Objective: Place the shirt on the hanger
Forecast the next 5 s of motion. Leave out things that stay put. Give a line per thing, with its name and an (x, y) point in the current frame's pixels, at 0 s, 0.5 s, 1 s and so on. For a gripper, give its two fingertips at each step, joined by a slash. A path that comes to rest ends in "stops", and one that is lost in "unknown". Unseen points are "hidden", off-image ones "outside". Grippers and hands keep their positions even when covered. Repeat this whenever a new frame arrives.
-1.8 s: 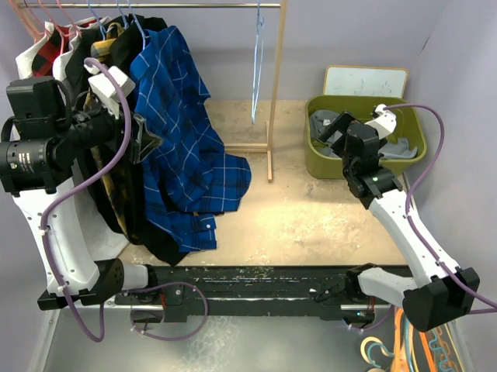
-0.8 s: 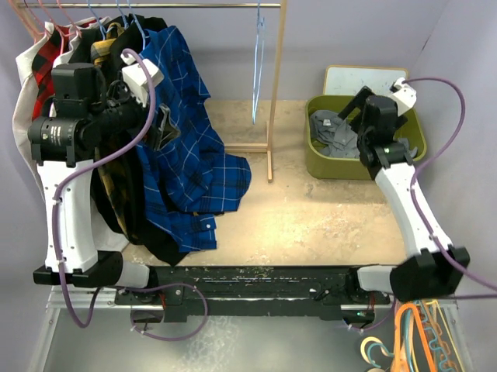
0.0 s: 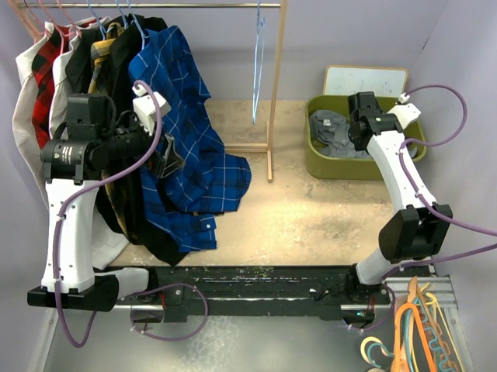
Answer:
grey shirt: (356, 139) (356, 139) (356, 139) (356, 139) (356, 139) (356, 139) (356, 134) (346, 138) (326, 165) (319, 176) (313, 188)
robot's left gripper: (164, 142)/(184, 163) (163, 148)/(183, 168) (160, 146)/(181, 166) (159, 146)/(181, 165) (159, 146)/(181, 165) (159, 146)/(181, 165) (163, 147)/(184, 166) (176, 153)/(191, 175) (180, 156)/(192, 178) (179, 160)/(192, 182) (178, 161)/(192, 182)
robot's right gripper: (371, 138)/(390, 159) (378, 149)/(394, 168) (377, 153)/(386, 162) (381, 149)/(386, 155) (384, 149)/(390, 157) (385, 152)/(386, 153) (378, 132)/(378, 132) (361, 62)/(361, 62) (267, 160)/(267, 160) (274, 138)/(298, 127) (283, 148)/(309, 151)

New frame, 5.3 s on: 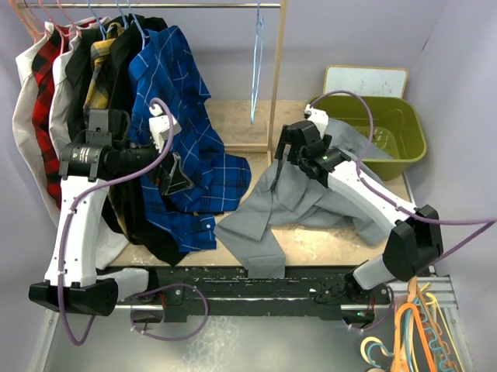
grey shirt: (309, 194) (309, 194) (309, 194) (308, 194) (297, 201) (286, 212) (287, 214) (287, 214) (282, 211) (257, 200) (215, 181)
robot's left gripper: (179, 164)/(192, 185) (185, 170)/(197, 189) (196, 177)/(206, 197) (205, 185)/(214, 206) (206, 185)/(213, 208) (227, 184)/(230, 199) (234, 196)/(234, 211) (239, 207)/(239, 219) (240, 210)/(240, 210) (205, 176)/(205, 176) (161, 151)/(161, 151)
robot's right gripper: (282, 150)/(309, 157) (291, 170)/(293, 170) (291, 176)/(312, 182) (291, 183)/(303, 186) (276, 184)/(276, 184) (284, 212)/(284, 212) (291, 223)/(291, 223) (291, 224)/(291, 224) (288, 221)/(290, 220) (268, 185)/(268, 185) (202, 161)/(202, 161)

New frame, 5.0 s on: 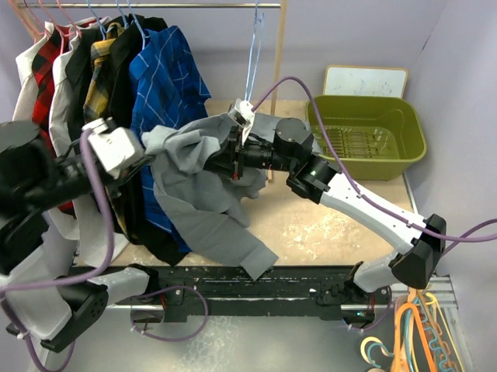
grey shirt: (212, 180) (202, 184) (201, 188) (215, 192) (231, 195) (235, 195) (237, 199) (239, 203) (241, 207) stops
robot's left gripper: (156, 152)/(156, 152) (152, 143)/(152, 143) (144, 147)/(144, 147) (180, 145)/(180, 145) (193, 135)/(193, 135) (193, 134)/(193, 134) (195, 136)/(195, 136) (193, 133)/(215, 149) (219, 186)/(225, 210) (199, 169)/(206, 197) (204, 160)/(204, 188)
robot's right gripper: (200, 163)/(200, 163) (187, 165)/(187, 165) (149, 171)/(149, 171) (224, 173)/(230, 163) (223, 187)/(245, 164) (198, 183)/(225, 165) (193, 167)/(202, 162) (245, 188)/(245, 188) (286, 228)/(291, 229) (260, 229)/(291, 221) (238, 228)/(262, 210)

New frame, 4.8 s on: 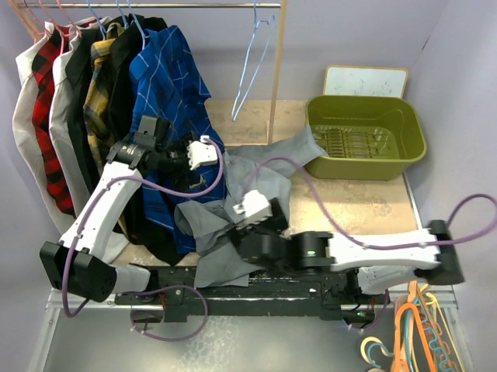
grey shirt: (241, 208) (241, 208) (241, 208) (241, 208) (241, 206) (238, 195) (220, 187) (227, 212) (231, 223) stops
robot's left gripper: (194, 160)/(199, 188) (213, 158)/(207, 186) (223, 156)/(213, 181) (235, 161)/(226, 181) (229, 173)/(229, 173) (205, 144)/(205, 144) (155, 104)/(155, 104) (189, 137)/(189, 137) (219, 148)/(219, 148) (220, 152)/(220, 152) (214, 149)/(217, 153)
robot's right gripper: (236, 226)/(265, 210) (238, 224)/(261, 207) (236, 236)/(255, 219) (244, 233)/(257, 223) (251, 230)/(251, 230) (253, 187)/(253, 187) (231, 155)/(231, 155) (234, 183)/(234, 183) (244, 186)/(244, 186) (255, 175)/(278, 168) (278, 115)/(307, 110)

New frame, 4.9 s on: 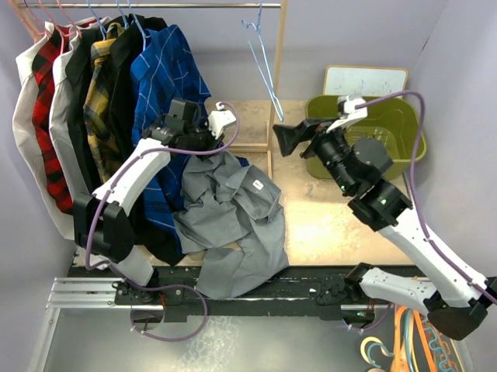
light blue wire hanger: (263, 59) (261, 58) (260, 57) (256, 57) (257, 49) (265, 74) (295, 130) (325, 155) (326, 163) (296, 185) (279, 187)
robot's left gripper: (216, 151)/(218, 154) (199, 144)/(216, 164) (176, 130)/(198, 152) (166, 134)/(189, 154) (172, 141)/(194, 160) (191, 151)/(213, 171) (217, 157)/(236, 179) (244, 168)/(256, 191) (245, 178)/(245, 178) (233, 156)/(233, 156) (231, 152)/(231, 152)
robot's right gripper: (276, 125)/(304, 119) (257, 88)/(291, 84) (262, 78)/(283, 75) (267, 83)/(267, 83) (266, 76)/(266, 76) (276, 98)/(276, 98) (311, 154)/(311, 154) (331, 187)/(331, 187) (333, 188)/(333, 188) (310, 208)/(310, 208) (295, 211)/(295, 211)

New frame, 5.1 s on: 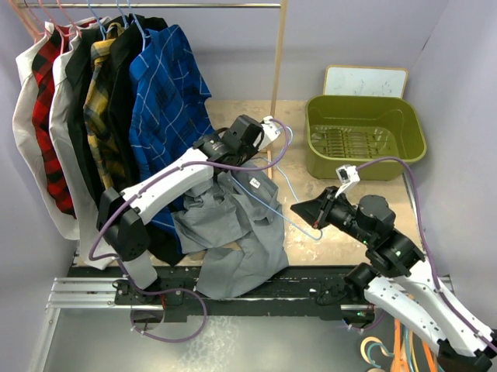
grey shirt: (231, 215) (228, 212) (228, 210) (228, 208) (228, 205) (228, 208) (227, 211) (226, 209) (226, 209) (226, 207) (224, 204)
light blue wire hanger: (277, 185) (269, 172) (256, 184) (259, 171) (252, 164) (247, 171) (243, 174) (241, 174) (241, 174) (244, 174) (248, 171)
robot's left gripper: (234, 153)/(234, 153) (225, 143)/(225, 143) (231, 133)/(231, 133) (229, 138)/(229, 138) (239, 140)/(239, 140) (228, 167)/(230, 173) (206, 148)/(209, 177) (226, 141)/(222, 157) (230, 139)/(224, 161) (228, 153)/(227, 154) (239, 145)/(239, 145)
robot's right gripper: (291, 206)/(291, 206) (282, 194)/(282, 194) (268, 204)/(268, 204) (278, 193)/(278, 193) (256, 185)/(256, 185) (255, 187)/(255, 187) (249, 194)/(249, 194) (247, 194)/(247, 194) (247, 194)/(247, 194) (248, 193)/(248, 193) (257, 186)/(267, 177)

